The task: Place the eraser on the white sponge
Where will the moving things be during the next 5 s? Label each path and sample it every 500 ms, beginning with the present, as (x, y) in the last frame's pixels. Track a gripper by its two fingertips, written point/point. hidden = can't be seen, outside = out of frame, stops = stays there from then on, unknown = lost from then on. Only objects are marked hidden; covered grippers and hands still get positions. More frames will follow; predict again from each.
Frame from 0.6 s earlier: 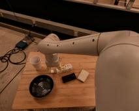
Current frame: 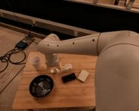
robot's right gripper: (48, 73)/(62, 71) (48, 73)/(62, 71) (48, 73)/(62, 71) (48, 73)/(62, 71) (49, 74)/(63, 72) (55, 81)/(66, 73) (61, 81)/(69, 72) (64, 82)/(69, 72) (65, 84)/(68, 73) (66, 85)/(68, 74) (66, 83)/(67, 73)

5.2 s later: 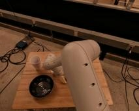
black rectangular eraser: (69, 78) hidden hidden hidden hidden hidden hidden hidden hidden (82, 74) (82, 74)
robot's right gripper: (65, 83)/(67, 73) (66, 79)/(66, 76) (66, 75)/(67, 74) (70, 70)/(70, 69) (75, 69)/(75, 69) (78, 71)/(78, 71) (79, 73)/(80, 72) (77, 77)/(83, 69) (76, 77)/(84, 68) (75, 77)/(83, 67) (72, 71)/(81, 63)

